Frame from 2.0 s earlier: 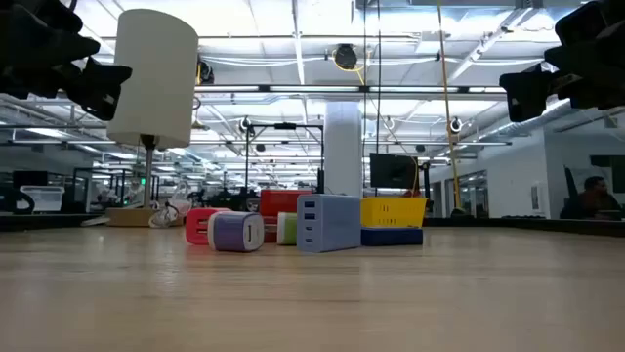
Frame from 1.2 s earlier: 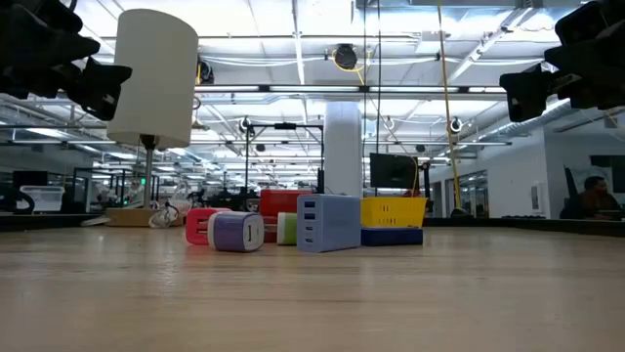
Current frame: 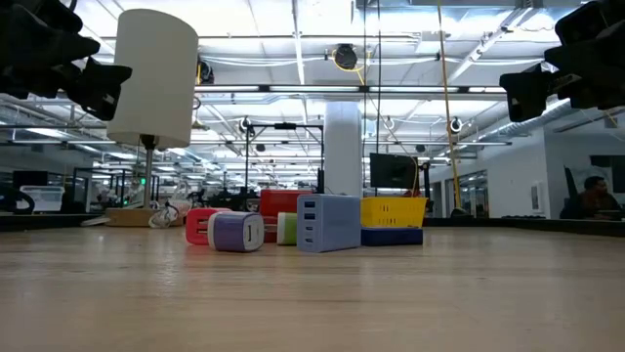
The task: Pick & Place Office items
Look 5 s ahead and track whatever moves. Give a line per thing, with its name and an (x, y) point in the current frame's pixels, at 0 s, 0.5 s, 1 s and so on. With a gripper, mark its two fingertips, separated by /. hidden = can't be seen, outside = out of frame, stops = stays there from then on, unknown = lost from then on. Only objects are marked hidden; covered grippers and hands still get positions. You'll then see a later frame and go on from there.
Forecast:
robot's right gripper: (547, 62)/(503, 86) (547, 62)/(503, 86) (547, 62)/(503, 86) (547, 62)/(503, 86) (547, 62)/(503, 86) (544, 51)/(504, 85) (533, 41)/(498, 80) (494, 62)/(466, 87) (398, 147)/(391, 154) (330, 136)/(330, 140) (315, 178)/(320, 179)

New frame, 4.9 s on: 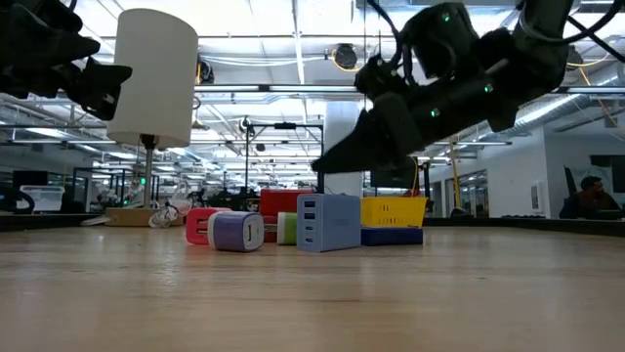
red box: (286, 202) (286, 202) (286, 202) (286, 202) (286, 202) (287, 199) (288, 181) (300, 154) (317, 145) (326, 151) (333, 160)
robot's right gripper: (319, 168)/(323, 171) (306, 179)/(307, 181) (306, 193)/(308, 192) (306, 193)/(307, 193) (307, 196)/(309, 195) (310, 202)/(312, 200) (309, 180)/(311, 182) (323, 153)/(323, 158) (337, 139)/(339, 145) (338, 145)/(343, 151) (343, 152)/(351, 158)

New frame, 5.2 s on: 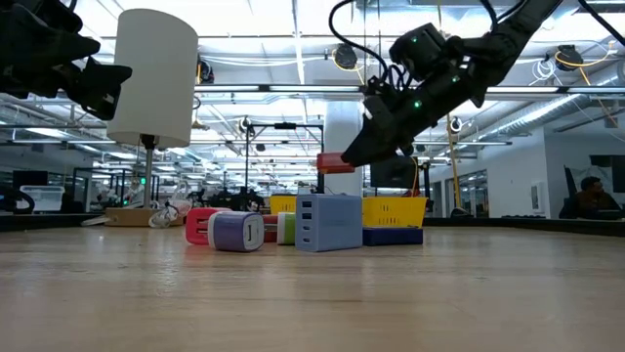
red box: (336, 163) (347, 169) (358, 173) (371, 177) (378, 182) (385, 188) (389, 191) (390, 194) (392, 196) (392, 196) hidden
robot's right gripper: (348, 158)/(356, 163) (358, 165)/(367, 168) (367, 168)/(377, 171) (377, 172)/(388, 175) (382, 175)/(393, 177) (389, 181)/(400, 183) (397, 190)/(408, 192) (399, 192)/(410, 194) (400, 195)/(410, 196) (399, 195)/(411, 197) (396, 189)/(408, 191)

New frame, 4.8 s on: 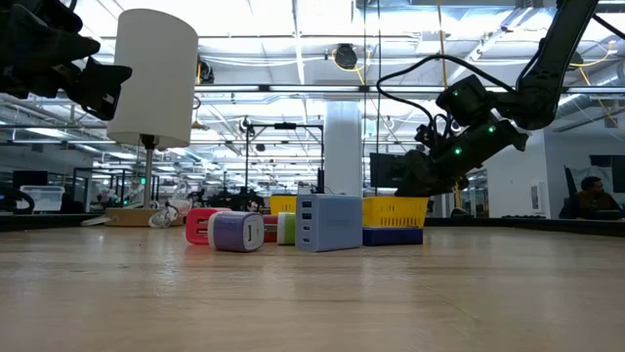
robot's right gripper: (399, 194)/(411, 196) (386, 176)/(397, 179) (368, 165)/(376, 169) (361, 155)/(365, 161) (369, 150)/(366, 158) (398, 194)/(391, 196) (415, 216)/(406, 211) (418, 223)/(408, 218) (408, 239)/(400, 233) stops

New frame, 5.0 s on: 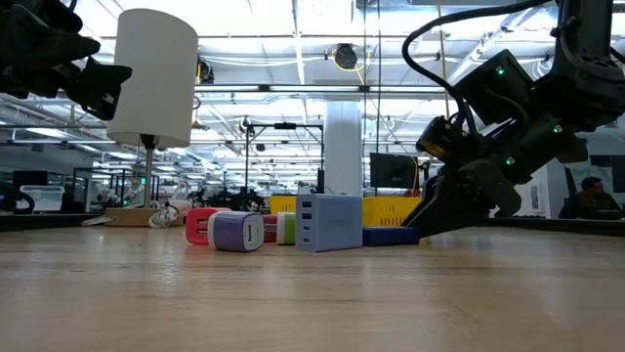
black box with white lettering: (392, 235) (392, 235) (392, 235) (392, 235) (392, 235) (383, 190) (382, 157) (382, 153) (382, 148) stops
robot's left gripper: (128, 71)/(97, 46) (128, 71)/(97, 46) (128, 71)/(97, 46) (128, 71)/(97, 46) (138, 32)/(111, 8) (167, 81)/(160, 59) (201, 113)/(203, 88) (291, 137)/(307, 103) (356, 152)/(378, 114) (367, 150)/(385, 117) (371, 144)/(380, 127)
robot's right gripper: (407, 239)/(403, 236) (407, 240)/(403, 236) (408, 240)/(404, 237) (410, 242)/(406, 240) (408, 239)/(405, 238) (395, 191)/(392, 191) (392, 161)/(388, 158) (392, 160)/(388, 154) (392, 153)/(389, 145) stops

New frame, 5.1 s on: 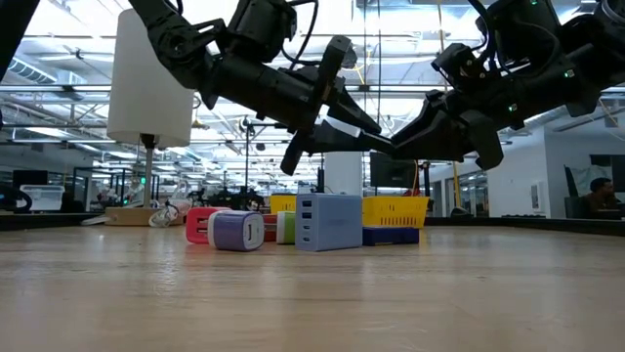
black box with white lettering: (382, 146) (379, 145) (371, 106) (342, 106) (308, 128) (290, 148) (288, 174) (291, 184) hidden hidden hidden
robot's left gripper: (371, 143)/(379, 127) (372, 141)/(377, 133) (365, 105)/(368, 99) (336, 101)/(338, 97) (302, 129)/(304, 126) (282, 147)/(285, 144) (289, 174)/(293, 172) (288, 183)/(292, 182) (281, 184)/(292, 180) (280, 137)/(293, 128) (250, 75)/(253, 61)
robot's right gripper: (393, 154)/(390, 146) (393, 154)/(390, 146) (397, 132)/(395, 131) (418, 98)/(410, 107) (438, 106)/(431, 118) (436, 113)/(430, 125) (435, 112)/(430, 124) (436, 117)/(431, 128) stops

